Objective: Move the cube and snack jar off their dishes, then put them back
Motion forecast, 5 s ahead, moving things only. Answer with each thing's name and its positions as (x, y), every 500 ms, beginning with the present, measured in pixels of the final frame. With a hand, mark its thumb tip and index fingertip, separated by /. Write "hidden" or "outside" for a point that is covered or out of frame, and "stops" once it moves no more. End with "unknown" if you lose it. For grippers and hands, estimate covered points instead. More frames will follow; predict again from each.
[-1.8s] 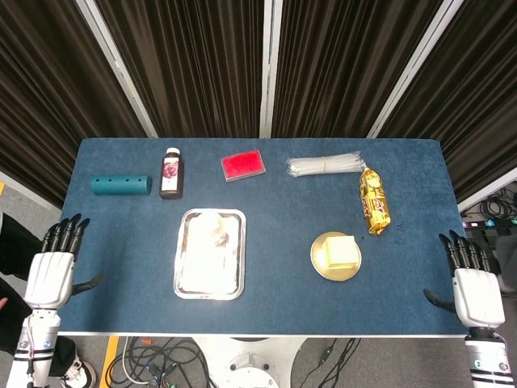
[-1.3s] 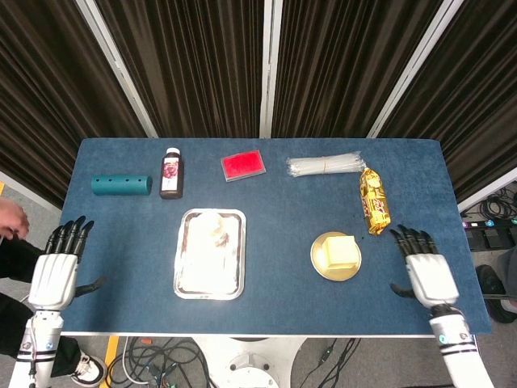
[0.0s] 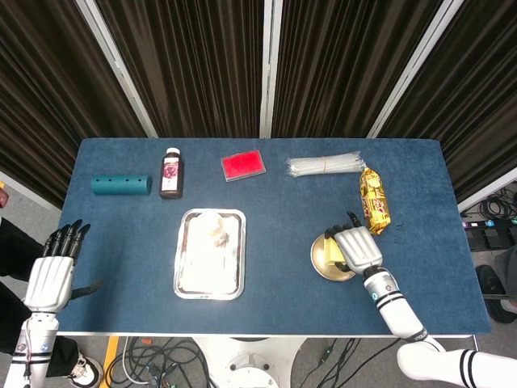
yellow cube: (341, 251) (307, 249) (282, 258) stops
clear jar of brown snacks: (211, 228) (211, 228) (211, 228) (211, 228) (211, 228) (211, 228) (211, 228) (211, 229) (226, 225) (251, 218) (276, 215)
left robot hand: (102, 282)/(89, 225) (100, 282)/(86, 224) (97, 282)/(83, 225) (105, 278)/(95, 221) (142, 266)/(145, 209) (182, 255)/(197, 204) (199, 250)/(217, 208) (207, 247)/(223, 214) (222, 242)/(239, 212) (245, 235)/(265, 206) (271, 232)/(292, 205)
right robot hand: (336, 264)/(326, 235) (305, 262)/(292, 234) (283, 273)/(263, 238) (305, 268)/(284, 217) (371, 257)/(373, 198) (422, 262)/(444, 202) (438, 262)/(466, 203) (444, 263)/(475, 204) (452, 263)/(483, 203) (461, 263)/(492, 202) (469, 264)/(502, 205)
bystander's human hand: (2, 207)/(6, 202) (2, 240)/(8, 235) (1, 281)/(7, 274) (1, 252)/(4, 246) (7, 210)/(13, 207) (7, 261)/(13, 256) (2, 271)/(8, 267) (3, 227)/(9, 225) (3, 240)/(10, 237) (3, 279)/(11, 275) (4, 255)/(13, 251)

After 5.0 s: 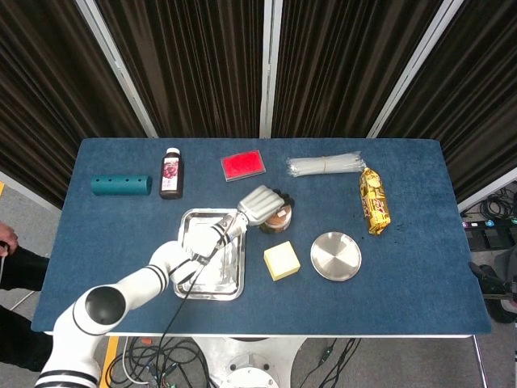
yellow cube: (282, 260) (282, 260) (282, 260) (282, 260) (282, 260) (282, 261) (295, 254) (327, 247) (344, 253) stops
left robot hand: (271, 232)/(292, 205) (255, 230)/(291, 191) (208, 222)/(223, 173) (136, 268)/(135, 210) (126, 278)/(120, 222) (121, 278)/(113, 225) (121, 279)/(113, 225) (123, 279)/(116, 224) (125, 276)/(120, 220) (144, 266)/(142, 211) (210, 245)/(226, 194)
right robot hand: (469, 264)/(502, 205) (464, 264)/(501, 205) (414, 260)/(425, 199) (345, 278)/(322, 225) (313, 282)/(286, 236) (295, 280)/(272, 241) (304, 268)/(289, 237) (334, 261)/(325, 229) (350, 266)/(343, 227) (364, 264)/(363, 210) (429, 254)/(460, 197)
bystander's human hand: (4, 255)/(13, 251) (2, 207)/(9, 202) (2, 276)/(8, 272) (1, 255)/(6, 251) (4, 226)/(10, 220) (5, 256)/(12, 250) (4, 269)/(11, 263) (4, 220)/(11, 214) (2, 240)/(8, 233) (3, 292)/(9, 284) (3, 229)/(9, 225)

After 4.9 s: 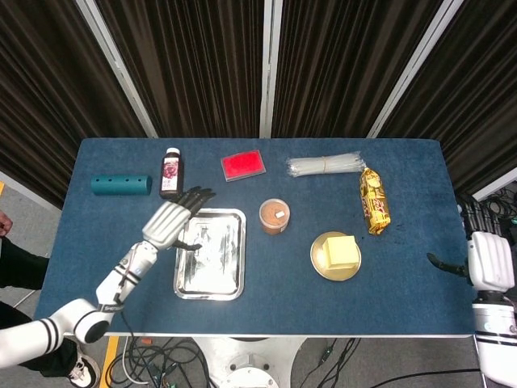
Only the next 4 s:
clear jar of brown snacks: (274, 217) (274, 217) (274, 217) (274, 218) (271, 217) (240, 226) (207, 238) (212, 237) (213, 236)
left robot hand: (201, 247)/(215, 194) (247, 239)/(273, 192) (259, 237)/(288, 196) (267, 236)/(290, 206) (264, 233)/(287, 204) (234, 243)/(254, 210) (202, 256)/(216, 220) (195, 254)/(207, 210) (140, 269)/(135, 218)
right robot hand: (427, 255)/(457, 197) (436, 251)/(470, 195) (440, 251)/(474, 195) (443, 252)/(477, 196) (441, 251)/(476, 196) (435, 252)/(468, 196) (429, 252)/(460, 196) (429, 253)/(459, 197) (434, 276)/(461, 220)
bystander's human hand: (2, 235)/(8, 230) (7, 205)/(15, 201) (2, 306)/(6, 297) (2, 247)/(9, 242) outside (6, 279)/(17, 274) (2, 315)/(10, 309) outside (2, 274)/(7, 266)

